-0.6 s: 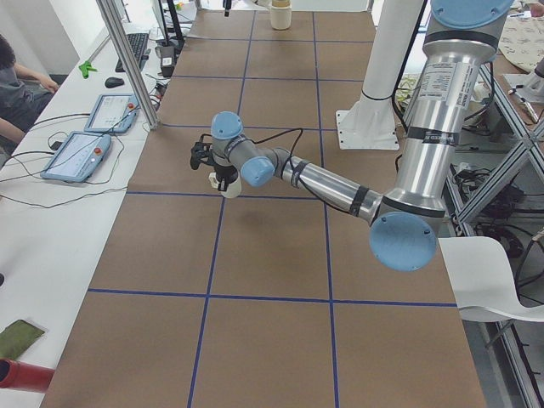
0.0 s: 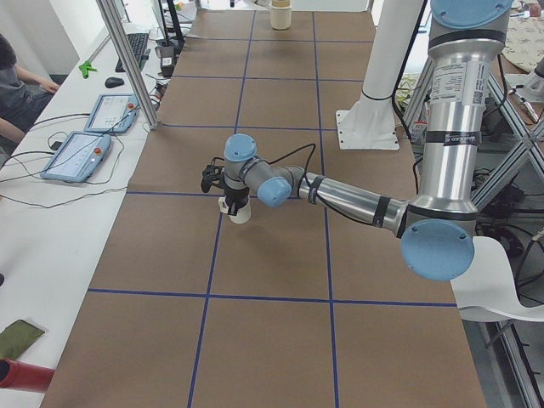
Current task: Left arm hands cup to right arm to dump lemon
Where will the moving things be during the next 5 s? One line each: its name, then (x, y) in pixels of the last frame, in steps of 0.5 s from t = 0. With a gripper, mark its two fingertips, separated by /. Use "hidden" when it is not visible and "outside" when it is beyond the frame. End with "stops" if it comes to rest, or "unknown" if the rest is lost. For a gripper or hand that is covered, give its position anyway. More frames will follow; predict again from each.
white mug: (238, 211) (238, 219) (238, 228) (238, 235) (238, 235) (238, 235) hidden hidden hidden hidden hidden
robot's left gripper: (235, 216)/(235, 215) (234, 231)/(235, 230) (233, 235)/(234, 232) (225, 242)/(233, 221) (214, 265)/(227, 241) (226, 294)/(237, 266) (230, 293)/(239, 264) (231, 293)/(241, 264) (238, 299)/(247, 269) (240, 300)/(249, 270) (242, 302)/(250, 272)
robot's right gripper: (235, 8)/(233, 1) (240, 9)/(238, 2) (240, 8)/(239, 2) (240, 8)/(239, 1) (240, 8)/(239, 1) (242, 13)/(240, 5) (252, 19)/(251, 11) (257, 20)/(256, 12) stops

